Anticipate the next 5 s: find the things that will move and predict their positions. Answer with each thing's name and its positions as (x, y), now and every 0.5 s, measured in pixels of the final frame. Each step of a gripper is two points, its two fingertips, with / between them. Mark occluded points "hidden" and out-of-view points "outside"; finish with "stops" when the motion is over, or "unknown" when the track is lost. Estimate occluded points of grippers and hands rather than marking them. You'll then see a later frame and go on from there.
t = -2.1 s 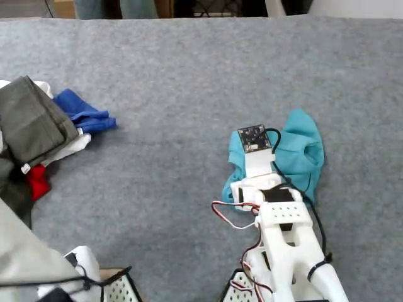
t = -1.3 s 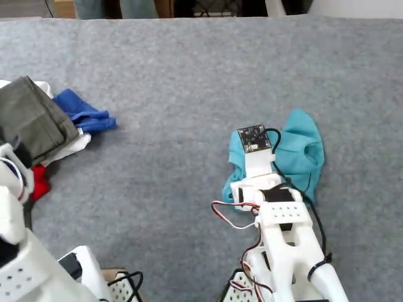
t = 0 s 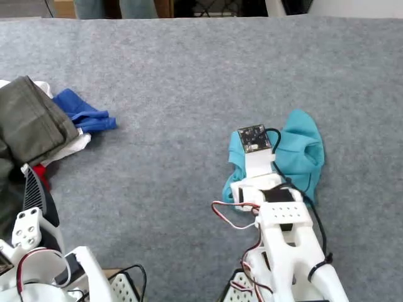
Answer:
teal T-shirt: (278, 164) (278, 164) (279, 164) (279, 165) (279, 166) (270, 168) (235, 166) (214, 166) (232, 172) (239, 177) (239, 177)
left gripper: (29, 167)/(0, 182) (52, 158)/(14, 171) (64, 162)/(23, 172) (67, 174)/(31, 182) (70, 186)/(38, 191) (78, 182)/(51, 184) (83, 172)/(56, 175) (89, 168)/(57, 173) (90, 168)/(59, 173) (85, 170)/(54, 174) (84, 172)/(54, 175)
right gripper: (257, 175)/(264, 174) (257, 175)/(264, 174) (257, 171)/(264, 170) (257, 166)/(264, 164) (257, 160)/(263, 158) (240, 150)/(247, 147) (232, 128)/(239, 126) (255, 140)/(261, 139) (293, 181)/(303, 176) (273, 175)/(283, 161) (209, 172)/(213, 151)

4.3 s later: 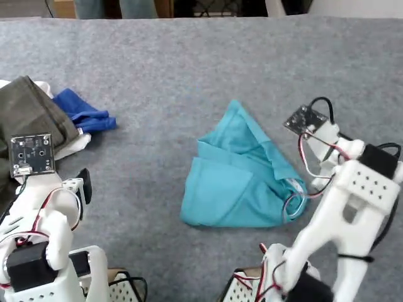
teal T-shirt: (239, 177) (239, 177) (239, 177) (239, 177) (239, 177) (239, 177) (239, 177) (236, 172) (229, 162) (214, 154) (200, 147)
left gripper: (85, 169)/(54, 173) (84, 171)/(54, 175) (84, 172)/(54, 176) (84, 172)/(54, 176) (84, 172)/(54, 176) (84, 172)/(54, 176) (84, 172)/(54, 176) (84, 172)/(54, 176) (84, 172)/(54, 176) (84, 165)/(55, 167) (84, 158)/(56, 158)
right gripper: (309, 179)/(322, 167) (228, 171)/(233, 153) (191, 173)/(193, 150) (196, 172)/(198, 149) (201, 173)/(202, 152) (202, 172)/(203, 159) (201, 169)/(203, 162) (196, 150)/(198, 145) (188, 120)/(191, 114) (223, 118)/(226, 113) (257, 116)/(261, 113)

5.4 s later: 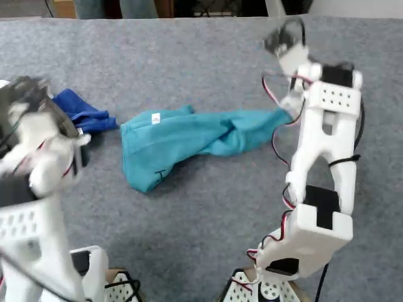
teal T-shirt: (188, 140) (188, 143) (188, 145) (188, 145) (190, 148) (210, 127) (221, 148) (218, 206) (222, 164) (211, 113) (209, 114)
left gripper: (84, 152)/(57, 151) (122, 125)/(95, 129) (145, 119)/(123, 125) (146, 125)/(132, 130) (142, 139)/(136, 139) (137, 102)/(131, 102) (92, 109)/(86, 110) (23, 157)/(16, 158) (52, 100)/(43, 101) (86, 31)/(78, 32) (108, 46)/(102, 47)
right gripper: (285, 115)/(290, 112) (286, 147)/(291, 143) (286, 160)/(292, 156) (286, 160)/(292, 156) (286, 160)/(292, 156) (311, 119)/(317, 117) (352, 127)/(357, 128) (392, 185)/(395, 189) (395, 67)/(402, 69) (331, 5)/(341, 2) (307, 17)/(314, 15)

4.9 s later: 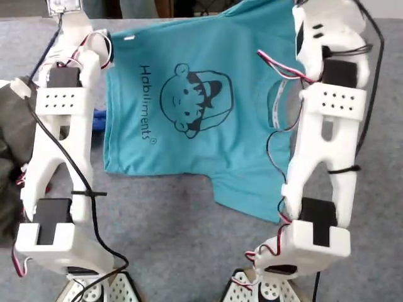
teal T-shirt: (209, 107) (209, 140) (208, 148) (206, 153) (202, 155) (202, 154) (203, 153) stops
left gripper: (108, 35)/(102, 36) (108, 92)/(102, 93) (118, 152)/(112, 152) (118, 177)/(109, 175) (111, 157)/(97, 155) (114, 125)/(100, 126) (128, 116)/(117, 120) (120, 97)/(106, 100) (110, 83)/(93, 84) (89, 113)/(71, 113) (82, 154)/(62, 154)
right gripper: (310, 3)/(317, 2) (293, 70)/(299, 66) (280, 150)/(286, 146) (269, 196)/(275, 190) (269, 195)/(276, 187) (275, 167)/(285, 157) (276, 134)/(285, 124) (288, 127)/(300, 116) (282, 144)/(293, 133) (258, 199)/(264, 183) (247, 221)/(250, 205)

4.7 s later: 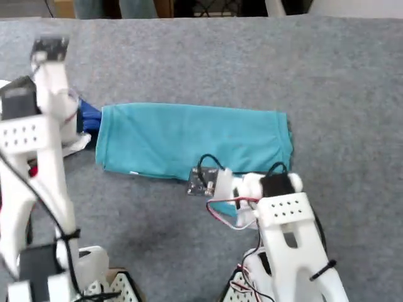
teal T-shirt: (203, 151) (203, 151) (203, 150) (198, 143) (194, 138) (194, 138) (194, 138) (194, 138) (212, 140) (230, 141) (232, 141)
left gripper: (81, 125)/(62, 125) (82, 173)/(63, 173) (81, 184)/(63, 182) (80, 185)/(62, 184) (80, 185)/(62, 184) (81, 187)/(63, 186) (81, 187)/(63, 186) (81, 187)/(63, 186) (89, 182)/(68, 179) (97, 176)/(72, 173) (137, 135)/(106, 138)
right gripper: (249, 220)/(252, 203) (246, 221)/(249, 207) (246, 205)/(247, 199) (244, 171)/(246, 165) (237, 137)/(240, 129) (237, 118)/(246, 105) (265, 123)/(281, 118) (262, 157)/(278, 154) (286, 160)/(300, 158) (310, 164)/(321, 162) (322, 147)/(335, 146)

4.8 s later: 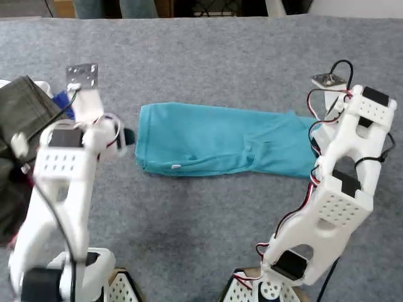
teal T-shirt: (232, 141) (232, 141) (233, 141) (233, 141) (239, 141) (258, 142) (273, 141) (281, 140) (283, 142) (285, 143) (286, 145)
left gripper: (132, 137)/(100, 140) (145, 134)/(116, 137) (151, 134)/(129, 136) (153, 137)/(140, 137) (169, 134)/(163, 133) (221, 132)/(215, 130) (274, 143)/(268, 141) (287, 141)/(279, 138) (253, 114)/(242, 111) (220, 87)/(205, 84) (176, 93)/(159, 91)
right gripper: (316, 155)/(328, 154) (332, 133)/(345, 133) (341, 124)/(355, 124) (346, 122)/(361, 122) outside outside outside outside outside (341, 113)/(360, 112) (335, 130)/(351, 130)

